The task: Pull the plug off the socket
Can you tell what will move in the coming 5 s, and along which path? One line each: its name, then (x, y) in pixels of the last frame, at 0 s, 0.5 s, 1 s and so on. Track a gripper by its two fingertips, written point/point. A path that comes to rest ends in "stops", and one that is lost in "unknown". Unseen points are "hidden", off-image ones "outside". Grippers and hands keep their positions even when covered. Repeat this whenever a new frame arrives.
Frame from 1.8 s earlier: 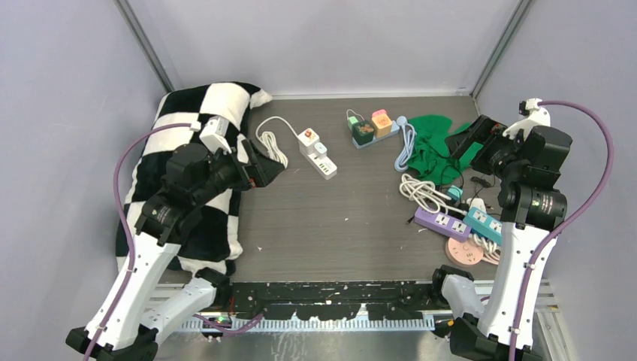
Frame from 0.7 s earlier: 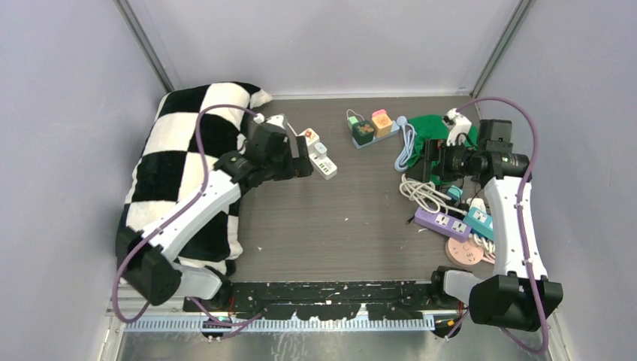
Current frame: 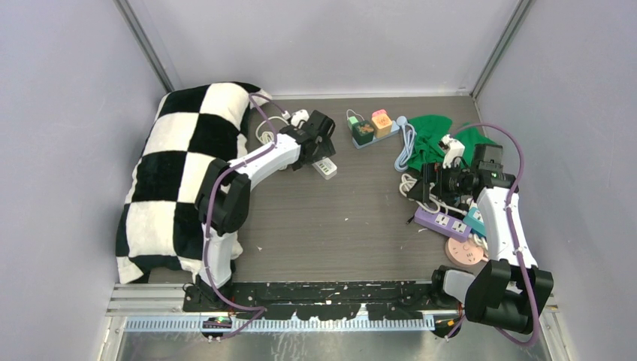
white power strip: (318, 161) (318, 161) (318, 161) (319, 177) (320, 195) (324, 208) (328, 212) stops
robot's left gripper: (303, 165)/(327, 155) (310, 159)/(333, 148) (313, 165)/(331, 156) (317, 167)/(328, 162) (316, 189)/(328, 183) (323, 219)/(336, 212) (323, 210)/(347, 203) (322, 198)/(348, 206) (302, 185)/(323, 200) (303, 183)/(318, 202) (312, 182)/(323, 201)

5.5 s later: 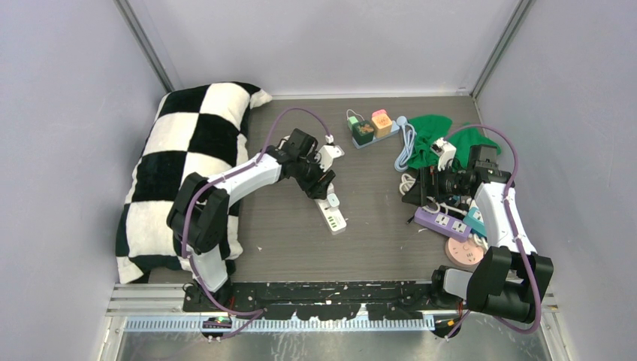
white power strip: (329, 212) (338, 214) (348, 215) (350, 218) (351, 220) (351, 220) (351, 220) (351, 220) (351, 220) (348, 217) (342, 210)
small white plug: (333, 200) (342, 203) (351, 205) (353, 208) (354, 210) (354, 210) hidden hidden hidden (352, 204) (350, 201)
white cube adapter with orange print: (324, 187) hidden hidden hidden hidden (338, 202) (338, 202) (338, 202) (338, 201) (340, 193) (340, 185)
robot's left gripper: (318, 186)/(325, 197) (318, 188)/(330, 197) (329, 200)/(344, 206) (330, 203)/(346, 207) (326, 209)/(346, 215) (323, 204)/(345, 212) (300, 197)/(327, 203) (295, 201)/(320, 198) (302, 210)/(323, 203) (320, 220)/(337, 210) (332, 230)/(347, 219)
robot's right gripper: (403, 199)/(421, 193) (403, 199)/(421, 193) (390, 208)/(406, 199) (372, 215)/(384, 200) (369, 214)/(381, 197) (366, 218)/(378, 202) (356, 226)/(367, 207) (348, 217)/(355, 208) (351, 214)/(355, 208) (348, 207)/(354, 204) (344, 200)/(351, 199)

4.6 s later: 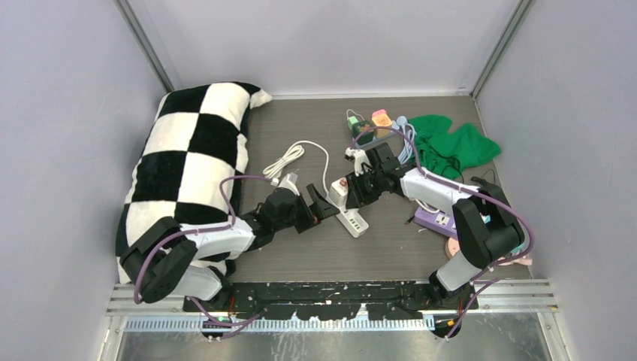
robot's left gripper: (320, 221)/(338, 210) (333, 230)/(348, 219) (346, 224)/(350, 221) (347, 224)/(351, 220) (347, 223)/(352, 219) (348, 226)/(353, 222) stops

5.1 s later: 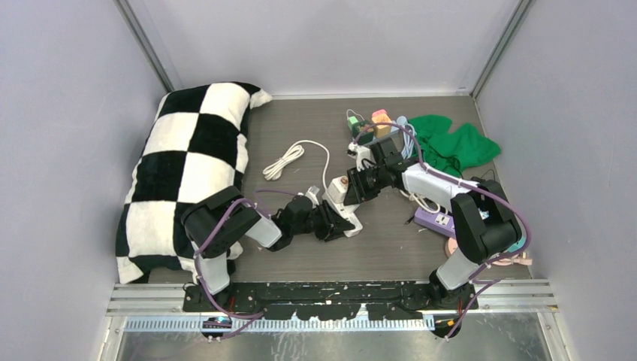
robot's left gripper: (348, 230)/(352, 226) (349, 230)/(352, 225) (348, 232)/(351, 228) (349, 233)/(352, 228) (348, 231)/(351, 226) (348, 231)/(351, 226) (348, 230)/(351, 225) (347, 229)/(351, 225) (343, 222)/(349, 214) (345, 216)/(349, 210) (345, 216)/(348, 212)

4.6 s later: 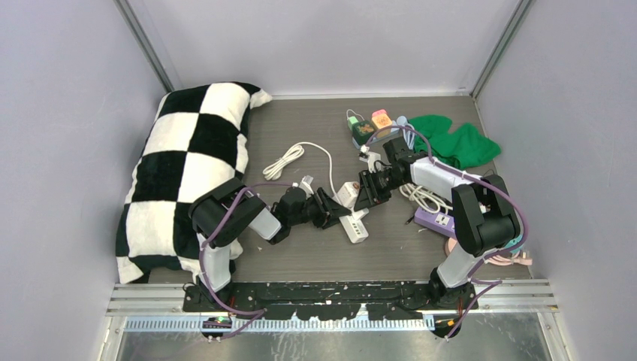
small white plug: (361, 211) (360, 212) (360, 213) (360, 213) (361, 213) (362, 213) (363, 213) (362, 214) (362, 215) (374, 213) (393, 211)
robot's right gripper: (355, 210)/(361, 209) (353, 211)/(358, 209) (354, 211)/(360, 209) (354, 212)/(359, 210) (356, 211)/(361, 209) (354, 213)/(359, 210) (357, 212)/(362, 209) (356, 213)/(361, 210) (359, 211)/(364, 208) (364, 214)/(368, 212) (383, 210)/(387, 207)

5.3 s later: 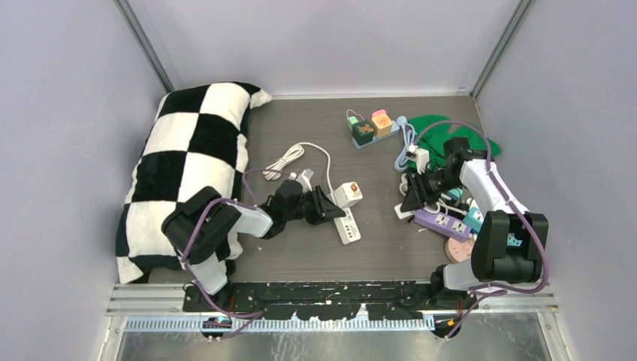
white power strip: (344, 218) (339, 218) (331, 214) (322, 196) (318, 169) (322, 140) (327, 127) (328, 128) (325, 154) (329, 175) (334, 190)
small white plug: (405, 211) (405, 213) (400, 212) (397, 212) (395, 213) (392, 210) (369, 210) (374, 220) (409, 238) (428, 244) (430, 244)
white cube adapter with orange print: (348, 194) (347, 196) (338, 192) (328, 173) (322, 145) (323, 116) (325, 102) (325, 104) (323, 129) (328, 149) (336, 164)
robot's left gripper: (338, 216)/(343, 213) (334, 215)/(339, 214) (325, 211)/(331, 210) (316, 191)/(321, 189) (309, 166)/(314, 164) (319, 140)/(323, 137) (323, 126)/(326, 122) (323, 125)/(326, 121) (318, 155)/(321, 151) (324, 173)/(327, 170) (334, 187)/(338, 184)
robot's right gripper: (401, 210)/(406, 207) (402, 212)/(407, 209) (397, 211)/(402, 209) (394, 209)/(398, 208) (392, 210)/(396, 210) (391, 208)/(395, 208) (369, 215)/(370, 211) (367, 214)/(368, 209) (410, 236)/(413, 232) (426, 244)/(433, 237) (424, 245)/(440, 230)

